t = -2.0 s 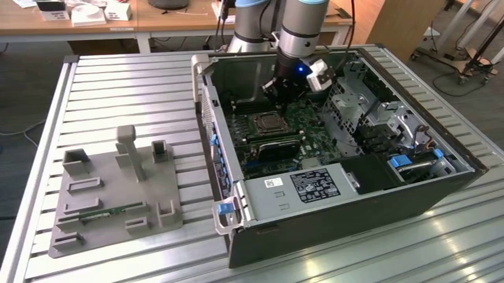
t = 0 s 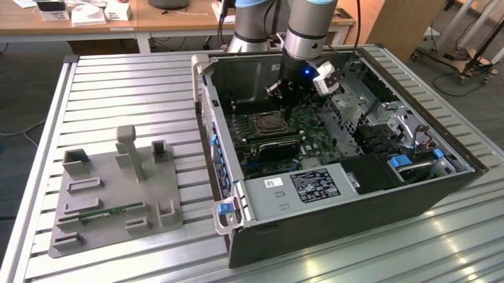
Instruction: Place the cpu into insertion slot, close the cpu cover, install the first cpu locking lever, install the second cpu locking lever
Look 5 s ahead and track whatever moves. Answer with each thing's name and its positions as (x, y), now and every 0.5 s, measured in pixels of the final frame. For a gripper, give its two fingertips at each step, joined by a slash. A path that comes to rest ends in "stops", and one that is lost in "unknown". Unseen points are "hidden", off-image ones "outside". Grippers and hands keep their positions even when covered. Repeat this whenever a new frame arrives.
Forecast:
metal cpu locking lever: (288, 126) (288, 126) (288, 126) (288, 126) (287, 126) (284, 126) (280, 127) (277, 128) (274, 130) stops
gripper: (286, 117)/(286, 117) (287, 118)/(287, 118) (287, 117)/(287, 117) (289, 119)/(289, 119) (289, 122)/(289, 122) (283, 124)/(283, 124) (278, 125)/(278, 125) (270, 127)/(270, 127) (265, 128)/(265, 128) stops

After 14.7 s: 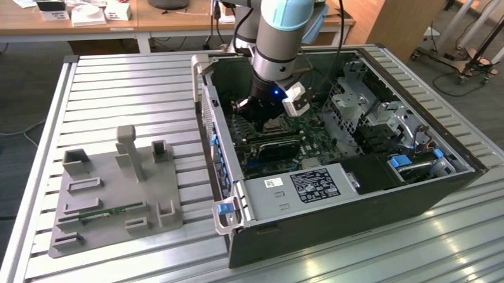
gripper: (259, 128)/(259, 128) (259, 127)/(259, 127) (260, 122)/(260, 122) (260, 122)/(260, 122) (260, 122)/(260, 122) (260, 121)/(260, 121) (261, 120)/(260, 120) (262, 117)/(262, 117) (265, 116)/(265, 116) stops

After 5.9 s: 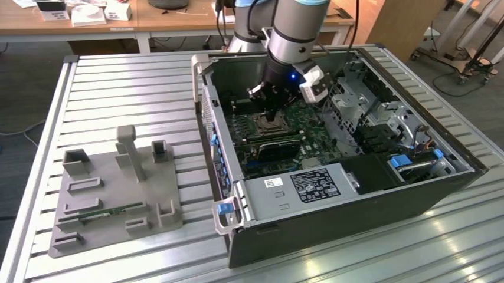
gripper: (270, 118)/(270, 118) (270, 121)/(270, 121) (268, 124)/(268, 124) (265, 127)/(265, 127) (263, 129)/(263, 129) stops

